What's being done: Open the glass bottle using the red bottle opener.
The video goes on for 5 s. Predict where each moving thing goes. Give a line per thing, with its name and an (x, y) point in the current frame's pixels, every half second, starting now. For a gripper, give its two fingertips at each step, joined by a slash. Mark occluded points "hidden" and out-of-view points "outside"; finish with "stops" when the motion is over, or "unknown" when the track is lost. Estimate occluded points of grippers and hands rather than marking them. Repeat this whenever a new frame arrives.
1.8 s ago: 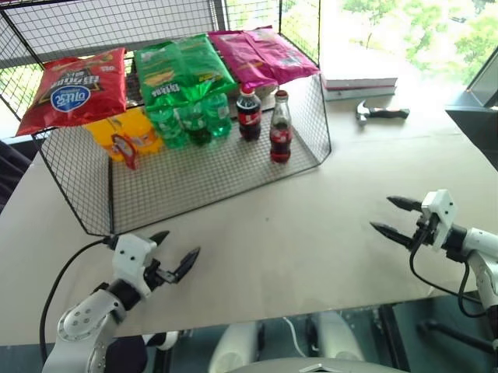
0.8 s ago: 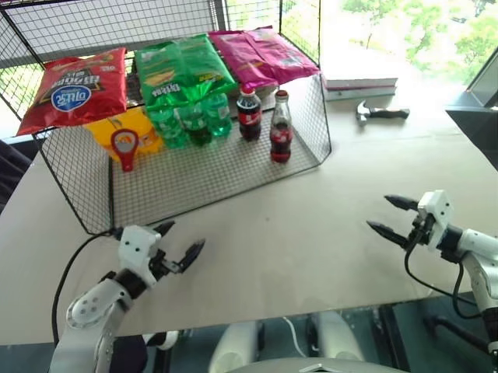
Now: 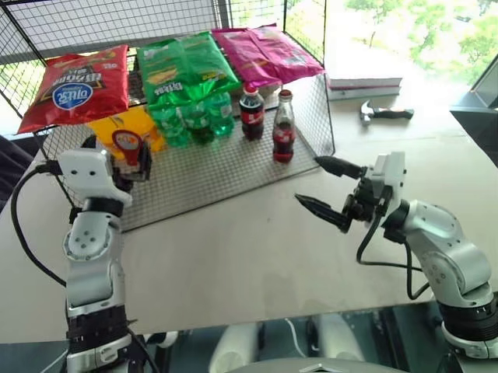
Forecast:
red bottle opener: (128, 145) (128, 146) (127, 145) (127, 145) (126, 145) (127, 145) (130, 143) (134, 146) (173, 156) (238, 163) (255, 169)
left gripper: (94, 135)/(146, 140) (97, 133)/(146, 137) (104, 136)/(150, 140) (108, 138)/(152, 142) (109, 137)/(151, 141) (115, 138)/(144, 140) (127, 139)/(135, 138) (132, 142)/(137, 140) (173, 152)/(177, 149) (242, 159)/(246, 157) (257, 165)/(262, 164)
right gripper: (314, 159)/(294, 194) (304, 159)/(283, 195) (302, 160)/(281, 197) (301, 160)/(280, 197) (301, 160)/(280, 197) (301, 159)/(280, 196) (301, 159)/(280, 195) (303, 158)/(281, 194) (294, 165)/(275, 198) (269, 184)/(255, 210) (254, 195)/(245, 208)

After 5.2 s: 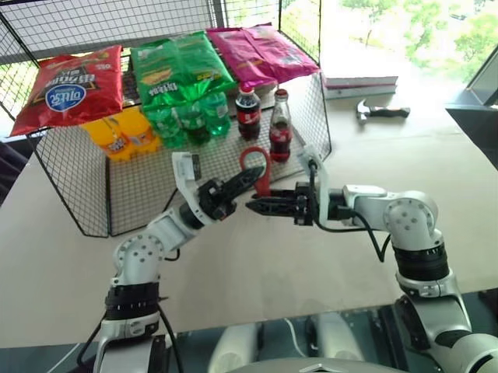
red bottle opener: (258, 171) (262, 176) (285, 151) (308, 126) (324, 110) (320, 114) (321, 115) (326, 111) (319, 113) (309, 119) (300, 125)
glass cola bottle: (280, 130) (280, 130) (280, 129) (280, 128) (280, 127) (280, 127) (276, 137) (254, 167) (254, 183) stops
red bottle cap: (281, 93) (281, 93) (281, 92) (281, 91) (282, 90) (282, 90) (275, 103) (251, 135) (249, 148) (250, 151) (252, 154)
left gripper: (260, 168)/(265, 166) (265, 173)/(270, 171) (266, 155)/(280, 157) (266, 137)/(290, 143) (267, 120)/(299, 129) (269, 117)/(299, 123) (266, 125)/(296, 134) (246, 153)/(277, 168) (248, 164)/(278, 182) (248, 159)/(282, 180) (248, 154)/(285, 178)
right gripper: (251, 197)/(244, 204) (258, 204)/(255, 207) (282, 175)/(276, 178) (307, 147)/(297, 148) (326, 127)/(313, 127) (323, 130)/(310, 130) (324, 130)/(311, 131) (330, 127)/(317, 128) (323, 128)/(310, 129) (315, 132)/(302, 134) (306, 137)/(294, 140)

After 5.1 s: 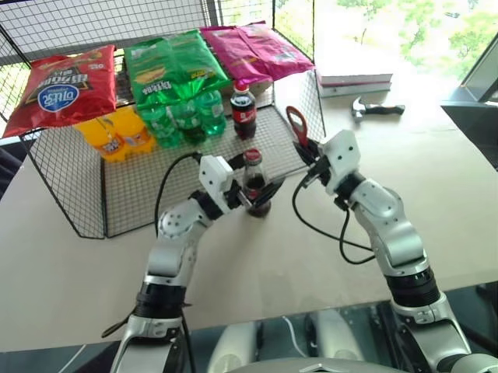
red bottle opener: (298, 127) (291, 134) (279, 145) (260, 155) (259, 153) (262, 147) (270, 139) (287, 113) (288, 111) stops
red bottle cap: (252, 155) (251, 153) (250, 152) (248, 152) (249, 151) (253, 149) (257, 147) hidden hidden hidden (299, 323)
left gripper: (248, 153)/(286, 178) (249, 155)/(283, 174) (249, 158)/(280, 170) (248, 159)/(280, 171) (248, 159)/(280, 170) (251, 157)/(284, 168) (255, 156)/(288, 167) (258, 154)/(289, 166) (254, 156)/(286, 167) (252, 158)/(286, 170) (258, 162)/(294, 182)
right gripper: (304, 138)/(293, 141) (299, 141)/(289, 146) (288, 145)/(282, 152) (270, 147)/(270, 157) (269, 141)/(270, 151) (272, 129)/(273, 138) (280, 117)/(281, 127) (298, 85)/(297, 94) (299, 92)/(298, 102) (300, 97)/(298, 107) (302, 97)/(300, 108)

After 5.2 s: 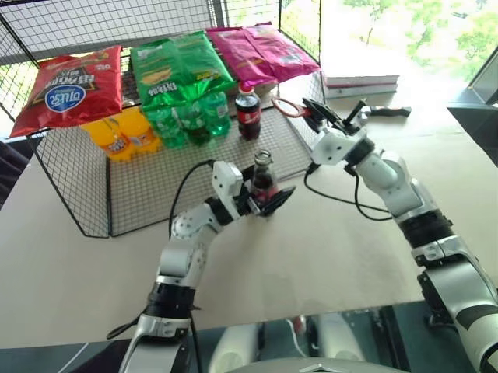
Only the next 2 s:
red bottle opener: (292, 109) (292, 115) (299, 121) (308, 162) (309, 198)
left gripper: (260, 164)/(296, 186) (257, 166)/(292, 189) (255, 174)/(283, 197) (236, 195)/(261, 219) (212, 213)/(237, 235)
right gripper: (303, 97)/(301, 108) (301, 105)/(300, 115) (308, 114)/(306, 125) (315, 165)/(309, 173) (332, 203)/(317, 217)

